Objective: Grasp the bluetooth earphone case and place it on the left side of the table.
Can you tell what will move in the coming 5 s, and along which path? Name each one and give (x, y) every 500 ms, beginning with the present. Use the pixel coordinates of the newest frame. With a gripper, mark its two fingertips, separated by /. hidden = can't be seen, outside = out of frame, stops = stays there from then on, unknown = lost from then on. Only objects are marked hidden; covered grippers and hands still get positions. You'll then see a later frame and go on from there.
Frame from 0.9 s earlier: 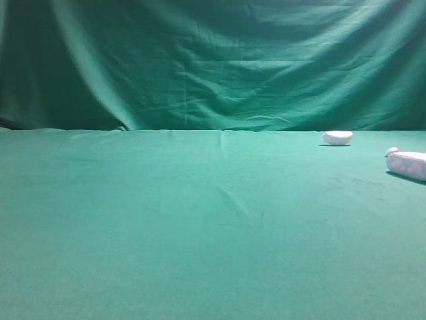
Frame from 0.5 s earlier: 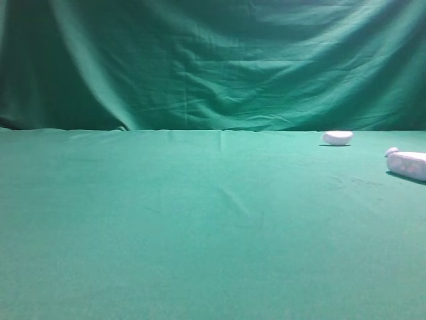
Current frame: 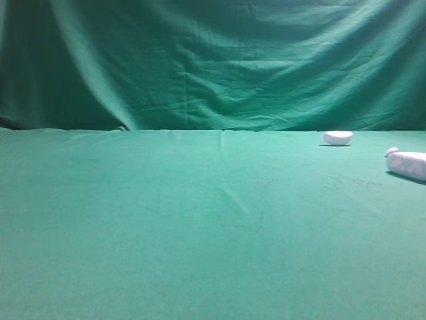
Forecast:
white earphone case: (409, 165) (409, 165) (409, 165) (409, 165) (409, 165) (410, 165) (399, 141) (299, 131) (148, 142) (3, 152) (3, 160)
black robot gripper: outside outside outside outside (390, 153)/(425, 153) (388, 166)/(425, 166) (373, 150)/(418, 149) (279, 137)/(320, 136) (137, 147)/(165, 147) (0, 153)/(16, 155) (0, 86)/(28, 90)

